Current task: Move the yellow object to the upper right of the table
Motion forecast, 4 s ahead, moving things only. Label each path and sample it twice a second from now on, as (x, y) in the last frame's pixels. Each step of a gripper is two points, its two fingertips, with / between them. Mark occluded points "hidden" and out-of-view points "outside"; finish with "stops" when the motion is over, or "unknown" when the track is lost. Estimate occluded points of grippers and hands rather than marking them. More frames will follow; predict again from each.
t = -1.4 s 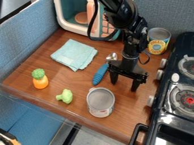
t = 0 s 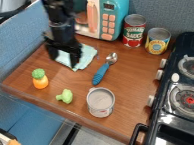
toy pineapple: (40, 79) (40, 79) (40, 79) (40, 79) (41, 80) (68, 73) (112, 61) (126, 64) (129, 65)
robot gripper: (54, 59)/(73, 67) (46, 64)/(64, 72) (38, 69)/(56, 76) (29, 74)/(47, 81) (31, 77)/(45, 83) (59, 71)/(73, 76) (104, 60)/(119, 64) (118, 64)/(132, 67) (117, 64)/(136, 68)

